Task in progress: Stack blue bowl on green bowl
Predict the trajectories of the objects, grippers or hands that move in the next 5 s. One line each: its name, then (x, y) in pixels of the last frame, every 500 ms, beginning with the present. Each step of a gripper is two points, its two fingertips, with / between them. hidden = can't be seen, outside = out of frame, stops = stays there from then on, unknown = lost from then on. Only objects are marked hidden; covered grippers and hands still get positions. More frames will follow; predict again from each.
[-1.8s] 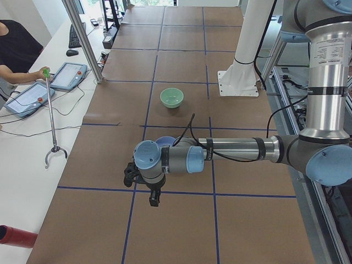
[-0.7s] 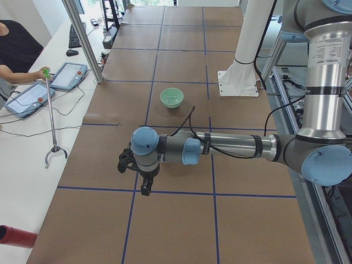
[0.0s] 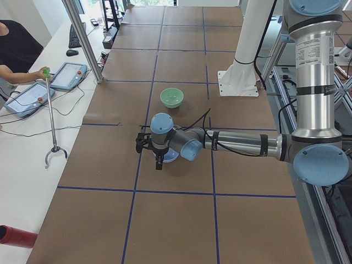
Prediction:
blue bowl: (166, 150) (166, 150) (166, 150) (166, 143) (167, 134) (168, 124) (169, 109) (169, 94) (170, 87) (170, 91) (171, 94)
robot gripper: (158, 169)/(159, 165) (162, 170)/(162, 165) (165, 170)/(165, 165) (166, 162)/(166, 157) (166, 151)/(166, 147) (167, 138)/(167, 135) (170, 121)/(169, 118) (173, 104)/(172, 102) (174, 96)/(173, 94) (175, 99)/(174, 96) (175, 101)/(174, 98)

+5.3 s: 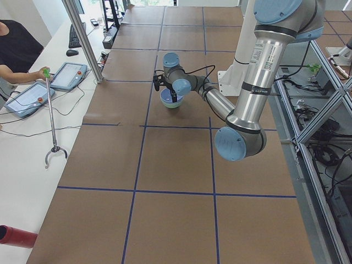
robot gripper: (175, 102)/(174, 99) (166, 123)/(166, 120) (158, 145)/(158, 141) (149, 166)/(151, 162) (158, 188)/(159, 184) (163, 199)/(164, 196) (166, 207)/(167, 204) stops

